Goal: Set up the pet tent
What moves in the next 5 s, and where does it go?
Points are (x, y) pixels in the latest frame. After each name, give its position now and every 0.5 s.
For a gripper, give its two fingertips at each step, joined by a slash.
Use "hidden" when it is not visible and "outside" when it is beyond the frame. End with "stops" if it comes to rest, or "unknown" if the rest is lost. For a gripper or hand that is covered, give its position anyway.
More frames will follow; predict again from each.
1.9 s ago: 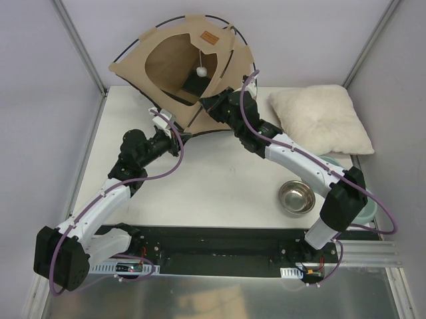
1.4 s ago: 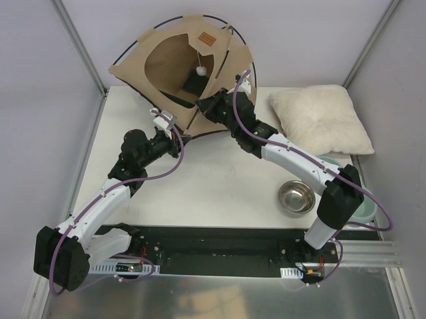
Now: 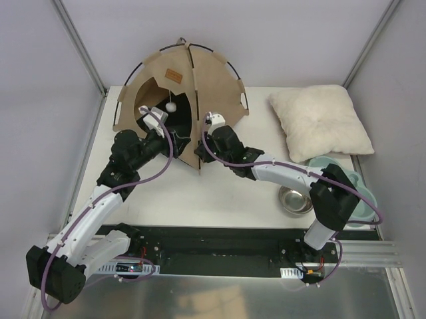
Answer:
tan fabric pet tent: (182, 103) (191, 114) (196, 116) (198, 115) (202, 110) (206, 107) stops
fluffy cream cushion: (321, 122) (321, 122) (321, 122) (321, 122) (321, 122) (321, 122) (321, 122) (314, 114) (293, 93) (286, 108) (261, 130)
robot's left gripper: (179, 130)/(190, 137) (150, 121)/(175, 127) (130, 116)/(154, 116) (132, 118)/(154, 116) (133, 118)/(155, 116) (136, 118)/(159, 116) (137, 115)/(160, 113) (146, 109)/(167, 109) (142, 111)/(163, 111) (144, 113)/(165, 115) (145, 122)/(164, 122)
robot's right gripper: (196, 150)/(196, 150) (209, 160)/(218, 157) (224, 159)/(236, 155) (218, 148)/(220, 148) (238, 128)/(254, 132) (281, 102)/(301, 112) (284, 117)/(304, 117) (291, 113)/(292, 113) (297, 77)/(297, 77) (295, 83)/(296, 83) (265, 115)/(265, 115)

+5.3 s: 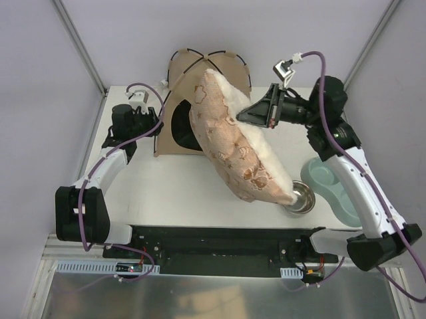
fluffy cream cushion: (238, 138) (227, 140) (217, 141) (215, 145) (216, 146) (213, 145) (208, 144) (209, 138) (212, 136) stops
robot's left gripper: (157, 122)/(162, 122) (163, 123)/(164, 123) (169, 124)/(170, 124) (170, 124)/(171, 124) (170, 123)/(171, 123) (169, 123)/(170, 123) (169, 123)/(170, 123) (171, 123)/(172, 123) (173, 124)/(173, 124) stops
robot's right gripper: (235, 118)/(235, 118) (221, 123)/(221, 123) (206, 122)/(206, 122) (203, 121)/(204, 121) (200, 122)/(218, 127) (215, 128)/(236, 133) (226, 156)/(244, 158) (229, 138)/(229, 138) (227, 121)/(235, 122) (227, 116)/(252, 117) (205, 146)/(227, 142)

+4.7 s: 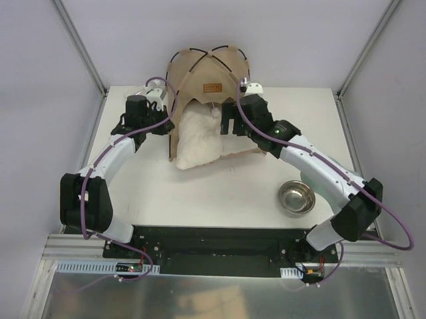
tan fabric pet tent: (212, 104) (212, 104) (213, 104) (214, 104) (217, 102) (219, 103) (219, 107) (222, 110) (222, 108) (221, 110) (230, 109)
fluffy cream cushion: (215, 133) (216, 138) (215, 131) (216, 121) (219, 120) (222, 121) (223, 125) (228, 128) (227, 126) (225, 128) (230, 128)
robot's left gripper: (174, 125)/(174, 125) (175, 126)/(175, 126) (175, 126)/(176, 126) (178, 128)/(178, 128) (181, 124)/(181, 124) (184, 124)/(184, 124) (178, 128)/(179, 128) (191, 137)/(191, 137) (190, 133)/(190, 133) (184, 135)/(184, 135) (190, 123)/(190, 123)
robot's right gripper: (222, 124)/(246, 122) (211, 155)/(225, 152) (221, 139)/(221, 139) (214, 113)/(214, 113) (217, 121)/(220, 121) (207, 130)/(225, 129) (246, 118)/(270, 122) (271, 133)/(294, 142) (266, 119)/(288, 124) (257, 119)/(261, 118) (272, 125)/(275, 125)

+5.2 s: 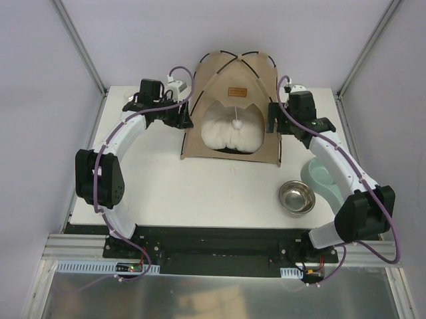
stainless steel bowl: (297, 197) (297, 197) (295, 195) (299, 182) (318, 165) (324, 166) (325, 168) stops
clear plastic bottle with white cap: (142, 93) hidden (142, 93) (142, 93) (142, 93) (142, 93) (142, 93) (142, 93) (142, 93) (143, 93) (151, 94)
robot's left gripper: (184, 121)/(193, 124) (160, 107)/(182, 112) (151, 114)/(174, 117) (138, 114)/(163, 115) (132, 113)/(158, 113) (127, 113)/(152, 111) (118, 112)/(141, 105) (97, 118)/(113, 101) (106, 121)/(115, 103) (113, 94)/(126, 83) (136, 96)/(147, 87)
robot's right gripper: (268, 126)/(289, 126) (301, 147)/(320, 162) (300, 191)/(313, 209) (304, 190)/(304, 190) (328, 170)/(328, 170) (331, 178)/(333, 182) (334, 161)/(344, 181) (334, 149)/(345, 169) (324, 139)/(335, 160) (309, 132)/(322, 150) (311, 134)/(326, 151)

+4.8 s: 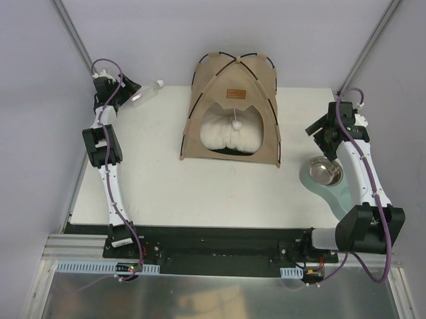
clear plastic bottle with white cap: (146, 93) (159, 96) (169, 99) (171, 101) (164, 91) (178, 95) (197, 107) (200, 112) (207, 119) (205, 135) (200, 150)
robot's left gripper: (129, 95)/(140, 85) (155, 100)/(168, 96) (163, 107)/(176, 106) (165, 111)/(177, 111) (153, 102)/(167, 101) (164, 105)/(177, 109) (184, 121)/(193, 129) (186, 124)/(195, 133) (179, 117)/(194, 121) (193, 116)/(202, 125) (210, 133)/(214, 138)
robot's right gripper: (311, 135)/(325, 152) (311, 134)/(326, 151) (311, 135)/(326, 152) (311, 133)/(326, 150) (278, 121)/(293, 134) (246, 94)/(258, 103) (215, 81)/(228, 86) (209, 88)/(214, 90) (228, 85)/(232, 91) (213, 112)/(218, 114) (201, 121)/(206, 121)

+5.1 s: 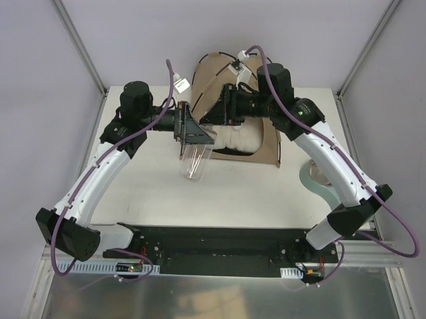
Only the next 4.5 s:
clear plastic bottle with white cap: (199, 150) (198, 127) (188, 100) (182, 88) (181, 89) (207, 84) (302, 93) hidden (358, 157) (356, 171)
robot's left gripper: (211, 135)/(214, 139) (209, 120)/(216, 122) (174, 80)/(182, 68) (172, 81)/(174, 65) (173, 84)/(174, 67) (171, 90)/(179, 71) (163, 91)/(181, 84) (161, 109)/(183, 104) (161, 123)/(183, 118) (162, 122)/(185, 118)
robot's right gripper: (201, 122)/(206, 122) (214, 110)/(230, 112) (201, 111)/(216, 110) (187, 106)/(202, 103) (185, 102)/(196, 102) (201, 98)/(215, 100) (303, 89)/(322, 102) (357, 125)/(376, 142) (353, 151)/(371, 166) (351, 171)/(367, 186)

